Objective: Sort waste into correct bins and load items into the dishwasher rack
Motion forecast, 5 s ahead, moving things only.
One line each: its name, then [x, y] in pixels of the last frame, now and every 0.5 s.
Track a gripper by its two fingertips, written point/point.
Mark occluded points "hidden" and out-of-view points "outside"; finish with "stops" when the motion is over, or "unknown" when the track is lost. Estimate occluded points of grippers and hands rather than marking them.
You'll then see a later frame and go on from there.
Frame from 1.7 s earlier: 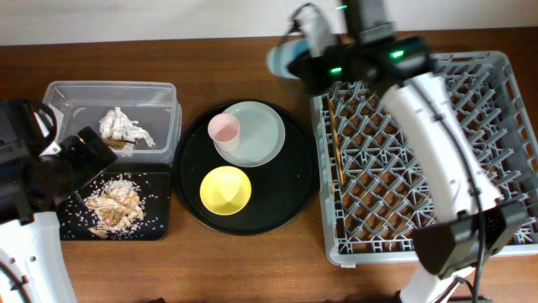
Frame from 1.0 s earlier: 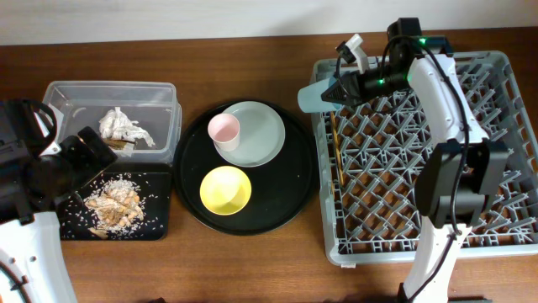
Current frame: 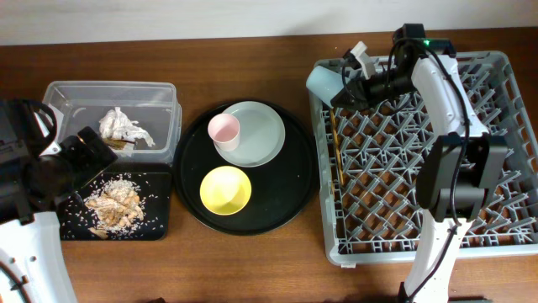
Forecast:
light blue cup: [325, 84] [329, 79] [331, 77] [332, 77] [334, 88] [338, 103] [338, 102] [338, 102] [338, 102] hidden [338, 102]
pink cup: [224, 131] [224, 131] [224, 131] [224, 131] [224, 131] [224, 131] hidden hidden hidden [315, 119] [313, 142]
robot's right gripper: [334, 103]/[334, 103] [332, 99]/[332, 99] [346, 113]/[346, 113] [314, 71]/[314, 70] [331, 76]/[331, 76] [335, 87]/[335, 87] [207, 138]/[219, 124] [209, 141]/[216, 133] [223, 143]/[223, 143] [315, 114]/[315, 114] [328, 135]/[328, 135]

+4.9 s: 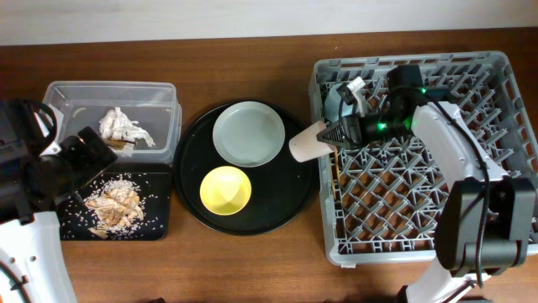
pink cup: [311, 142] [323, 143] [335, 144] [345, 145] [345, 145] [345, 145] [345, 145] [345, 145] [345, 145] hidden hidden
yellow bowl: [225, 190] [225, 190] [225, 190] [225, 190] [225, 190] [225, 190] [230, 191] [239, 192] [248, 194] [287, 178] [322, 163]
robot's right gripper: [319, 137]/[319, 137] [355, 148]/[356, 147] [379, 126]/[382, 126] [223, 203]/[235, 187] [214, 209]/[222, 197] [205, 211]/[212, 202] [216, 214]/[217, 214] [225, 210]/[225, 210] [231, 218]/[235, 212] [240, 217]/[241, 217] [324, 172]/[324, 171]

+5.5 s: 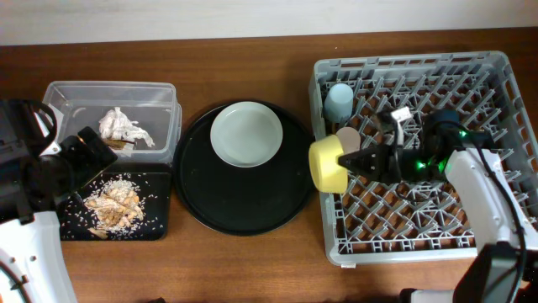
yellow bowl: [328, 164] [342, 173] [352, 175] [351, 176] [353, 177] [367, 183] [374, 185] stops
pale grey plate: [246, 134] [246, 134] [246, 134] [246, 134] [246, 134] [246, 134] [246, 134] [246, 134] [246, 134] [241, 144] [233, 164]
robot's right gripper: [340, 160]/[340, 160] [354, 168]/[354, 168] [384, 164]/[387, 172] [347, 175]/[366, 167] [325, 190]/[351, 180] [321, 188]/[354, 177] [339, 182]/[376, 174] [292, 141]/[302, 140] [263, 130]/[280, 126] [255, 163]/[274, 159] [233, 189]/[250, 178]

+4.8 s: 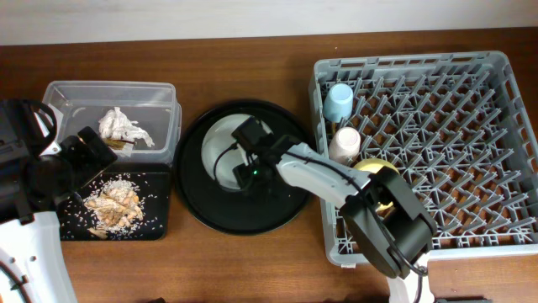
pale grey plate: [238, 151] [231, 169] [231, 169] [236, 169] [376, 85] [406, 76] [392, 98] [386, 109] stops
robot's right gripper: [239, 186]/[257, 177] [250, 154]/[267, 144] [259, 163]/[269, 158] [264, 154]/[264, 154] [435, 48]/[435, 48] [409, 83]/[409, 83] [384, 94]/[409, 81] [337, 90]/[382, 82] [357, 78]/[410, 71] [478, 214]/outside [397, 172]/[440, 173]

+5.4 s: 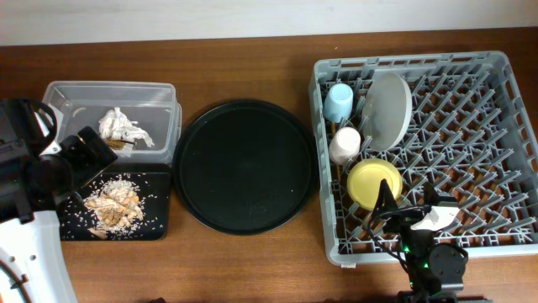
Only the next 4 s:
robot's left gripper: [62, 184]/[105, 148] [62, 184]/[105, 148] [62, 184]/[105, 148] [82, 194]/[135, 169] [121, 189]/[167, 185] [145, 190]/[189, 191] [133, 192]/[180, 192] [125, 196]/[172, 190] [125, 196]/[172, 190]

